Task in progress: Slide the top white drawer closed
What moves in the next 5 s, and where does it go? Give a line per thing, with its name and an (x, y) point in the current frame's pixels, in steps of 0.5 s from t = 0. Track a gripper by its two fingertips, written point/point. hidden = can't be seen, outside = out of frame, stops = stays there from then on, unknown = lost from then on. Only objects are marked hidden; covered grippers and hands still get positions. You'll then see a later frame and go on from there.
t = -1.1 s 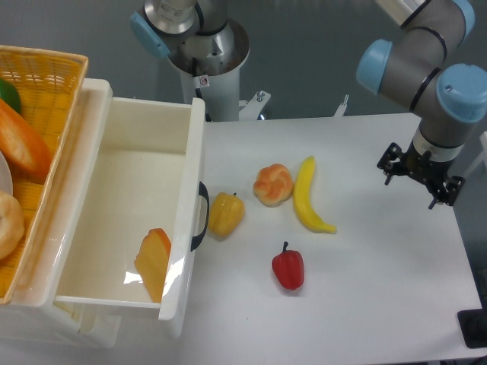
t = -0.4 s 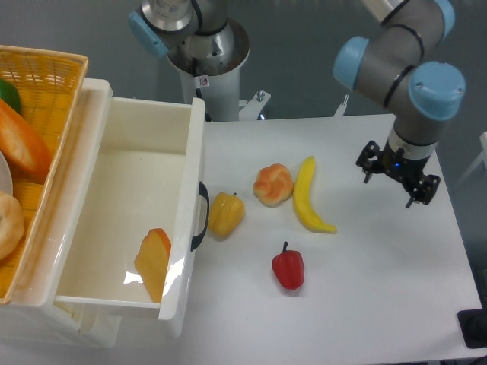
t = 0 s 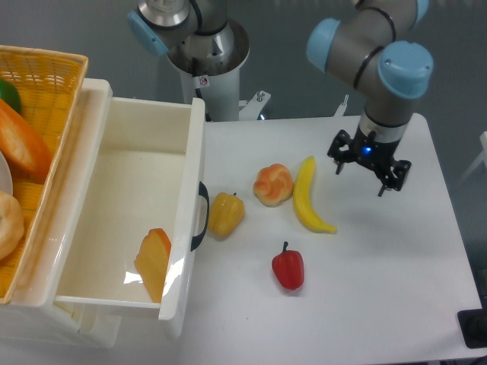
white drawer with black handle: (137, 211) (137, 211) (137, 211) (137, 211) (137, 211) (132, 211) (120, 210) (103, 209) (84, 208) (64, 208) (52, 208)
slice of bread: (154, 263) (154, 263) (154, 263) (154, 263) (154, 263) (149, 263) (136, 262) (118, 261) (98, 260) hidden hidden
gripper: (379, 192)/(340, 171) (352, 193)/(315, 185) (286, 202)/(286, 202) (234, 203)/(234, 203) (218, 215)/(218, 215) (208, 214)/(208, 214) (196, 214)/(196, 214) (182, 213)/(182, 213) (159, 213)/(159, 213) (140, 212)/(140, 212) (127, 213)/(127, 213)

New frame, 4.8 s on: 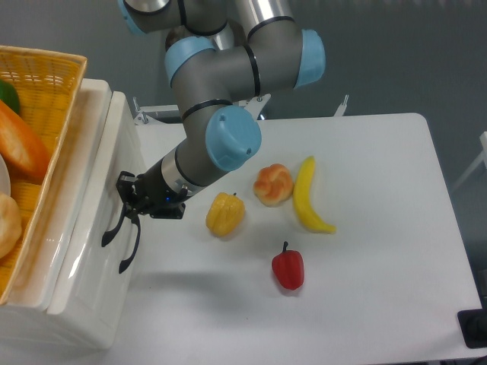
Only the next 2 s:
gripper: (129, 213)/(129, 213) (130, 218)/(124, 215) (219, 217)/(175, 200) (307, 206)/(263, 194) (381, 189)/(335, 180)

